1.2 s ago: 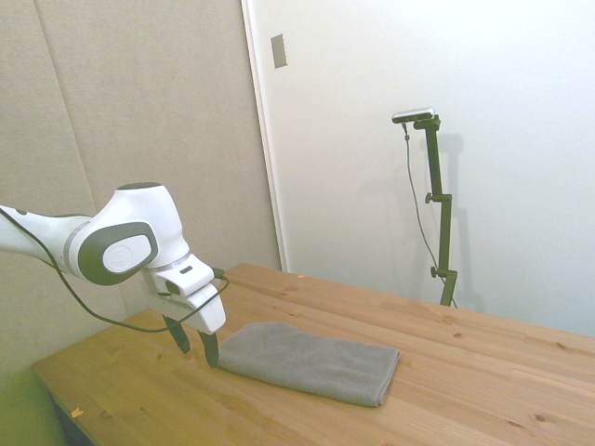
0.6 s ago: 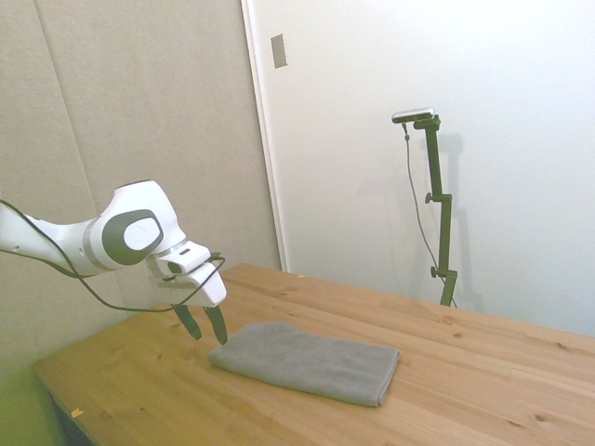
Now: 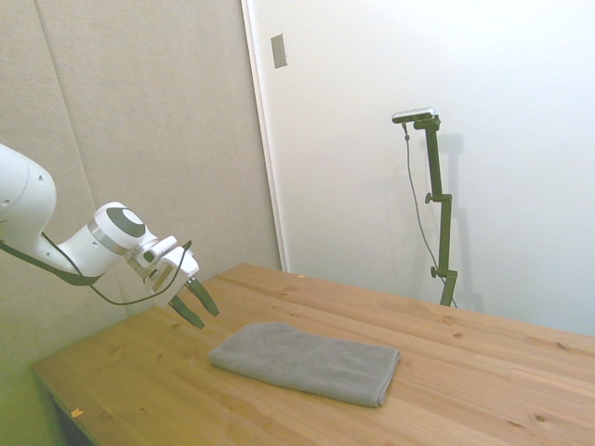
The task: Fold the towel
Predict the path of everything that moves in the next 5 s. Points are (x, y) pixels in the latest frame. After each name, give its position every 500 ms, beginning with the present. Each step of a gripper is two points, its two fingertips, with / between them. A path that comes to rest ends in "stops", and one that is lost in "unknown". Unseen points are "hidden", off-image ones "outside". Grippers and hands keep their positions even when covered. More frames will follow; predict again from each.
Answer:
grey towel: (306, 362) (306, 362) (306, 362) (306, 362) (306, 362) (306, 362) (308, 361) (311, 358) (317, 357) (324, 356) (334, 358)
gripper: (220, 313)/(206, 323) (219, 319)/(206, 333) (232, 324)/(219, 338) (251, 330)/(239, 343) (253, 332)/(241, 345) (249, 337)/(240, 345) (246, 337)/(243, 339) (268, 318)/(268, 318) (286, 313)/(286, 313) (299, 310)/(299, 310) (324, 303)/(324, 303)

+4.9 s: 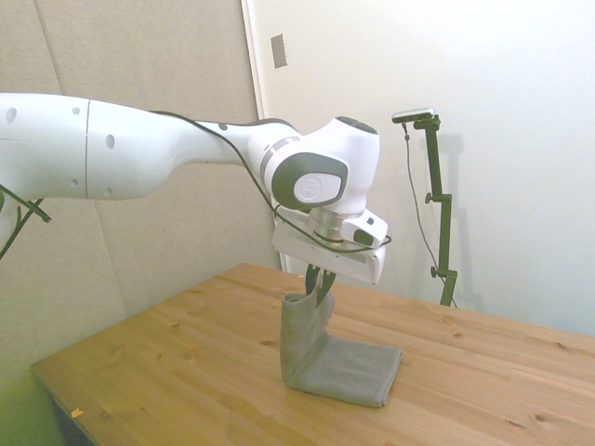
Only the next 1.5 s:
grey towel: (333, 358) (340, 361) (348, 365) (355, 369)
gripper: (319, 305)/(319, 305) (347, 310)/(347, 310) (377, 328)/(377, 328) (379, 321)/(377, 321)

